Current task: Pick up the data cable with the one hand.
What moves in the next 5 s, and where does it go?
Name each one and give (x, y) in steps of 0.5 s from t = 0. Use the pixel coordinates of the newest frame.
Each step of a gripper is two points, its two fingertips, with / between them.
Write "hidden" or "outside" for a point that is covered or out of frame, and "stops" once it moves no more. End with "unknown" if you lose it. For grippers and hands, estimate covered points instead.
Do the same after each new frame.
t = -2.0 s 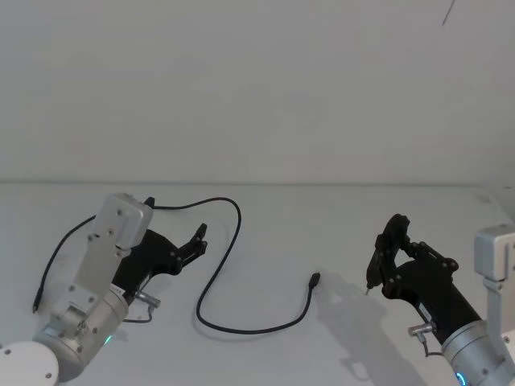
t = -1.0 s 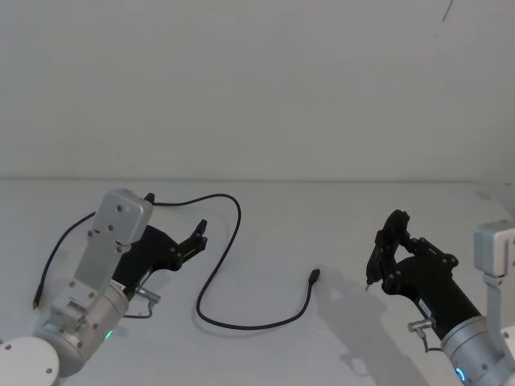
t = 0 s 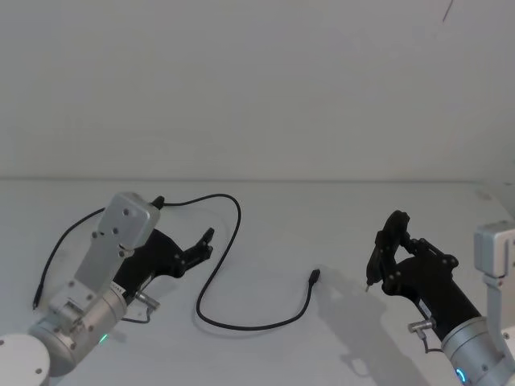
black data cable: (180, 259) (180, 259) (180, 259) (180, 259) (180, 259) (180, 259) (180, 256) (178, 249) (171, 245) (168, 245) (172, 248)
robot's left gripper: (166, 201)/(213, 234) (179, 223)/(219, 268) (177, 255)/(208, 307) (190, 268)/(217, 320) (209, 277)/(232, 330) (227, 281)/(248, 333) (239, 287)/(255, 330) (245, 299)/(252, 318) (247, 307)/(248, 310) (247, 307)/(248, 311) (251, 310)/(252, 314)

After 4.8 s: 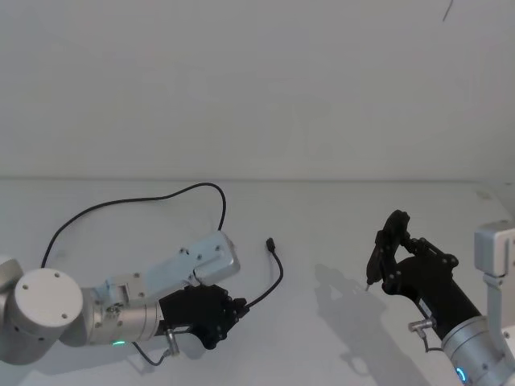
black data cable: (168, 244) (178, 255) (188, 267) (197, 276) (198, 279) stops
black electric screwdriver: (386, 250) (391, 242) (395, 234) (396, 226) (384, 216) (378, 215) (375, 220) (372, 226) stops
robot's left gripper: (248, 306)/(249, 310) (258, 321)/(258, 325) (269, 338)/(269, 344) (272, 346)/(272, 352) stops
robot's right gripper: (382, 238)/(397, 234) (385, 227)/(400, 223) (392, 225)/(407, 219) (390, 215)/(405, 209) (378, 202)/(392, 197) (372, 201)/(386, 196) (366, 213)/(380, 209) stops

